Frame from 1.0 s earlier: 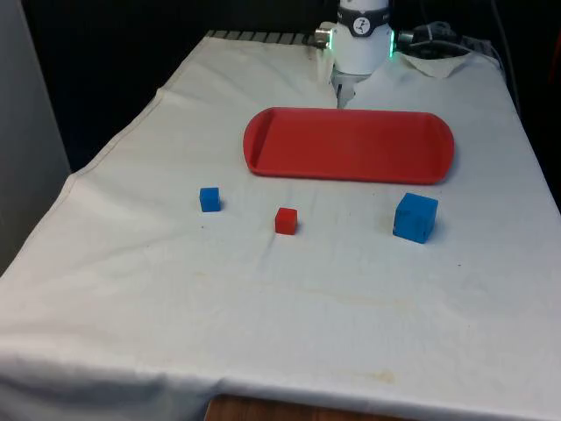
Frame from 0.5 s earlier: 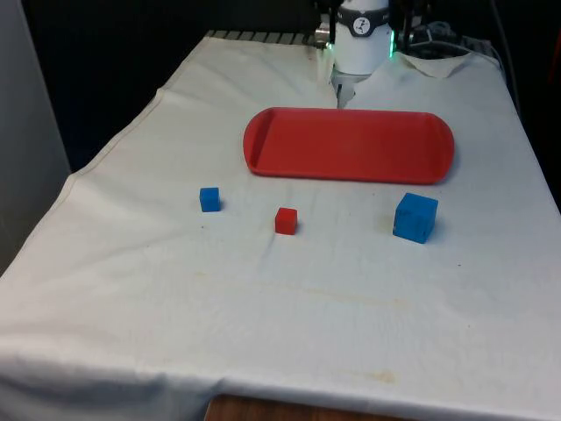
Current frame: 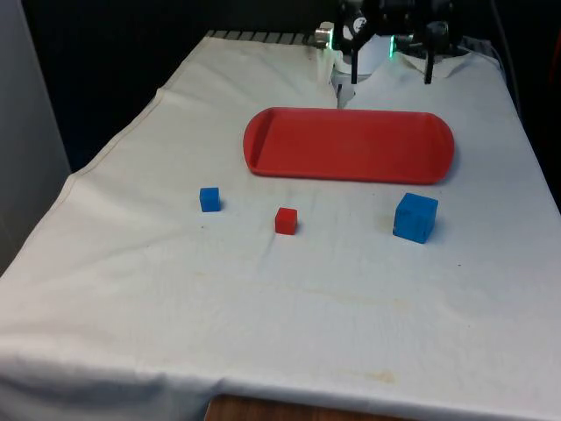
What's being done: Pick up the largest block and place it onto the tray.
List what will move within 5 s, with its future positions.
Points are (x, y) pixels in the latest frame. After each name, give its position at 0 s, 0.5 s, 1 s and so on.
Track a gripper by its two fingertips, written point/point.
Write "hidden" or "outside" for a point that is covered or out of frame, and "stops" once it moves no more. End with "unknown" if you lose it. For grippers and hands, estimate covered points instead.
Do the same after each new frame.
large blue block: (415, 218) (415, 218) (415, 218) (415, 218) (415, 217) (415, 217) (415, 216) (418, 203) (419, 178) (413, 157) (410, 138)
black two-finger gripper: (354, 83)/(428, 83) (380, 124)/(452, 122) (390, 160)/(460, 159) (391, 185)/(459, 185) (391, 198)/(455, 200) (393, 212)/(444, 215) (395, 226)/(434, 230) (398, 214)/(437, 217) (398, 189)/(438, 191) (393, 168)/(432, 169) (391, 148)/(429, 150)

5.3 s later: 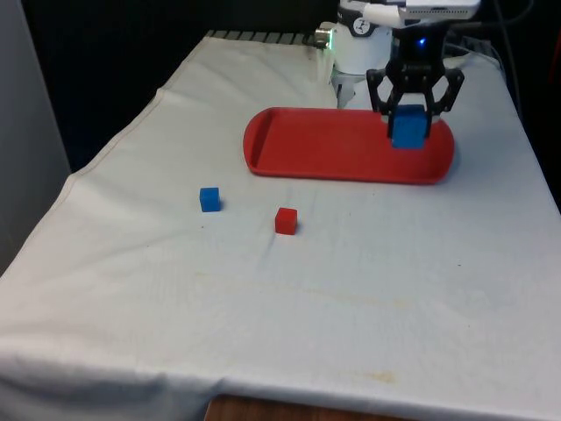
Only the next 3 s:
large blue block: (408, 126) (395, 119) (382, 115) (371, 123) (361, 132) (352, 139) (352, 139)
black two-finger gripper: (390, 137)/(427, 138) (377, 130)/(412, 130) (364, 125)/(399, 125) (350, 129)/(391, 129) (336, 133)/(383, 133) (324, 136)/(377, 136) (321, 133)/(375, 133)

